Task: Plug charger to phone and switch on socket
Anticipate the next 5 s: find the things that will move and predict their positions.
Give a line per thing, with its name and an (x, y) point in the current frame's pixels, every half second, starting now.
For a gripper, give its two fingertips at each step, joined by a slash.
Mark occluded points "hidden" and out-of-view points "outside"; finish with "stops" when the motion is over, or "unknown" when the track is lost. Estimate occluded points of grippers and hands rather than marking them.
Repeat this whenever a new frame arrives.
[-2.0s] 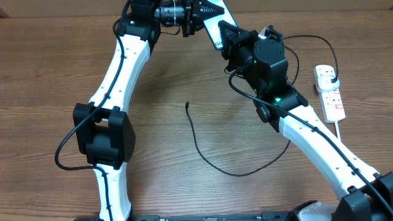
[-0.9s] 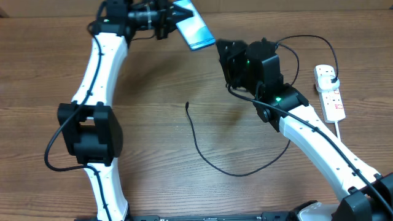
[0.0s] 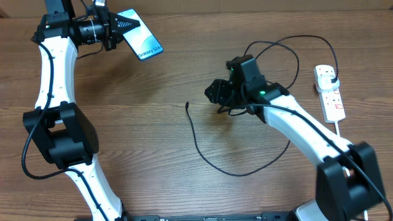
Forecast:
Galaxy smartphone: (139, 34) (134, 34) (125, 34) (126, 36) (126, 36) (126, 36) (127, 36) (127, 36) (137, 37) (147, 37) (160, 38)
black charger cable plug: (187, 106) (187, 106) (187, 106) (187, 106) (187, 106) (186, 105) (184, 104) (182, 103) (193, 88) (201, 75) (194, 75)
robot's left gripper: (139, 25)/(139, 24) (132, 24)/(132, 24) (123, 24)/(123, 23) (124, 26)/(124, 25) (124, 26)/(124, 26) (125, 26)/(125, 26) (125, 26)/(125, 26) (125, 26)/(125, 26) (132, 25)/(132, 25) (149, 25)/(148, 25) (165, 27)/(165, 27)
robot's right gripper: (208, 93)/(219, 95) (188, 105)/(198, 105) (182, 113)/(192, 113) (183, 113)/(190, 113) (185, 111)/(189, 111) (184, 109)/(188, 109) (185, 108)/(185, 109) (184, 106)/(184, 106) (190, 88)/(190, 88) (203, 83)/(203, 83) (192, 84)/(192, 84)

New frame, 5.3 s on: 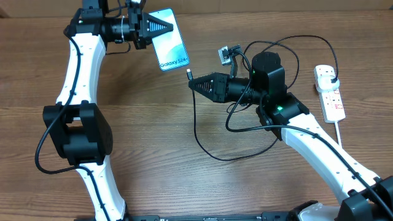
Galaxy smartphone: (168, 39) (174, 38) (178, 39) stops
robot's left gripper: (171, 27)/(171, 27) (177, 26)/(177, 25) (180, 27)/(180, 26) stops

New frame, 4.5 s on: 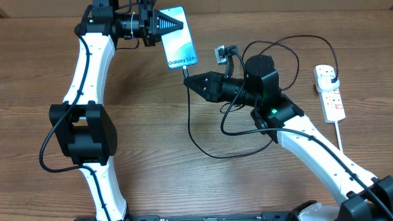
Galaxy smartphone: (178, 37) (179, 37) (181, 38) (183, 38) (186, 39) (187, 39) (187, 39) (182, 49) (172, 67) (167, 80) (166, 88)
black charger cable plug: (185, 72) (185, 72) (187, 72) (189, 72) (191, 72) (191, 72) (192, 72) (189, 80) (178, 96) (171, 108) (169, 114)
robot's left gripper: (182, 25)/(182, 25) (182, 25)/(182, 25) (185, 26)/(185, 26) (187, 26)/(187, 26) (190, 27)/(190, 27) (192, 28)/(192, 27) (191, 28)/(191, 27) (184, 34)/(184, 34) (173, 61)/(173, 60) (172, 80)/(173, 80) (169, 81)/(169, 81)
robot's right gripper: (187, 81)/(187, 81) (188, 81)/(188, 81) (188, 81)/(188, 81) (191, 79)/(191, 79) (192, 79)/(192, 79) (193, 79)/(193, 79) (194, 80)/(197, 81) (194, 79)/(203, 81) (197, 88)/(208, 92) (199, 91)/(211, 95) (199, 91)/(212, 95)

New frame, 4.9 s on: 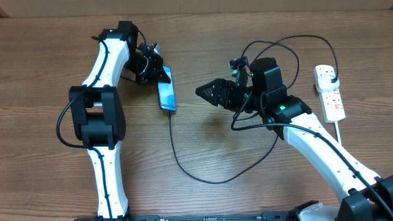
Galaxy smartphone: (166, 88) (167, 91) (169, 94) (171, 96) stops
black charger cable plug: (169, 114) (171, 116) (173, 119) stops
robot's left gripper: (169, 81)/(169, 81) (173, 81)/(173, 81) (170, 88)/(173, 87) (166, 90)/(176, 86) (161, 93)/(172, 88) (153, 87)/(164, 84) (138, 31)/(153, 27) (117, 20)/(152, 15) stops
robot's right gripper: (199, 91)/(211, 95) (199, 93)/(212, 97) (199, 94)/(212, 97) (199, 94)/(212, 98) (199, 94)/(212, 98) (201, 98)/(214, 101) (207, 102)/(221, 104) (248, 84)/(254, 86) (318, 74)/(318, 74) (361, 81)/(361, 81) (350, 86)/(350, 86)

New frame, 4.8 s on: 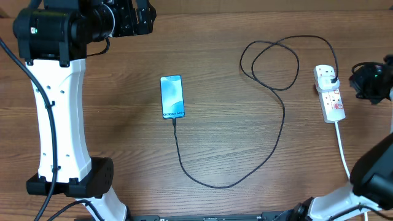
robot's right gripper: (353, 84)/(353, 84) (352, 84)/(352, 84) (347, 89)/(347, 89) (342, 91)/(342, 91) (342, 89)/(342, 89) (340, 91)/(340, 91) (338, 92)/(338, 92) (337, 92)/(337, 92) (335, 93)/(335, 93) (359, 93)/(359, 93) (378, 64)/(378, 64)

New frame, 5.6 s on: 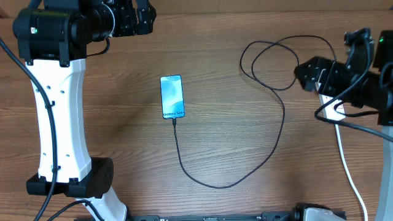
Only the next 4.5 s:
robot's left gripper: (117, 20)/(152, 15) (117, 20)/(152, 15) (117, 20)/(153, 15) (117, 20)/(152, 15) (117, 20)/(152, 15) (117, 20)/(152, 15) (109, 21)/(146, 17) (103, 48)/(142, 54) (110, 105)/(145, 113) (112, 127)/(145, 133)
robot's right gripper: (294, 74)/(327, 82) (297, 72)/(330, 79) (292, 78)/(328, 79) (285, 115)/(317, 113) (281, 123)/(312, 123) stops

